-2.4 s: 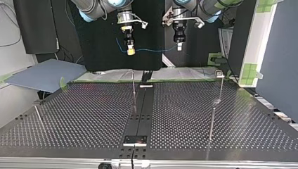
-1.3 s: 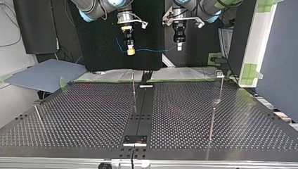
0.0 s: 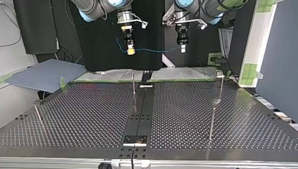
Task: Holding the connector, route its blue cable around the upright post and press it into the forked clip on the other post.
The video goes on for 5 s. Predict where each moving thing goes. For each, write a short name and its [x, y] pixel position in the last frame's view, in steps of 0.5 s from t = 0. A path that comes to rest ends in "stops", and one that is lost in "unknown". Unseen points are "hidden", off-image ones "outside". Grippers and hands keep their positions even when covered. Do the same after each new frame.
blue cable with connector: [146, 49] [147, 48] [149, 46] [150, 44] [150, 44] [150, 44] [149, 43] [147, 42] [147, 45] [149, 50] [155, 57]
robot's left gripper: [183, 51] [183, 51] [183, 51] [183, 51] [183, 51] [183, 51] [183, 51] [186, 49] [188, 51] [195, 55] [205, 63]
robot's right gripper: [131, 51] [131, 51] [133, 50] [138, 46] [138, 46] [138, 46] [136, 44] [133, 45] [129, 46] [129, 51] [134, 58]

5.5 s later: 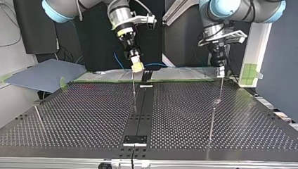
blue cable with connector: [162, 65] [169, 73] [173, 85] [173, 94] [173, 104] [175, 114] [179, 119] [180, 119] [176, 114] [172, 108] [169, 108]
robot's left gripper: [221, 74] [232, 85] [241, 96] [247, 112] [247, 123] [254, 139] [270, 161] [268, 157] [254, 140] [242, 129] [238, 129]
robot's right gripper: [137, 68] [140, 74] [140, 86] [137, 93] [135, 100] [129, 108] [130, 106] [131, 103] [131, 101] [131, 98] [129, 98]

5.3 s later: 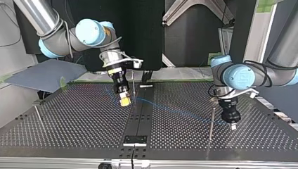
blue cable with connector: [167, 109] [164, 107] [160, 106] [157, 105] [159, 97] [160, 90] [159, 87] [156, 86] [155, 86] [158, 86] [162, 84]
robot's left gripper: [233, 128] [231, 127] [227, 124] [225, 122] stops
robot's right gripper: [126, 100] [114, 102] [110, 98] [106, 89] [104, 76] [103, 71] [92, 66] [87, 64] [88, 61] [95, 59] [104, 58]

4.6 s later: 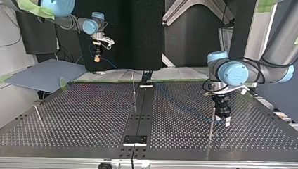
blue cable with connector: [158, 86] [162, 84] [166, 81] [170, 78] [171, 77] stops
robot's left gripper: [223, 122] [224, 122] [224, 122] [225, 122] [221, 124] [223, 121] [226, 113] [239, 108] [259, 106] [240, 103] [225, 95]
robot's right gripper: [97, 58] [105, 59] [107, 61] [109, 62] [111, 62] stops

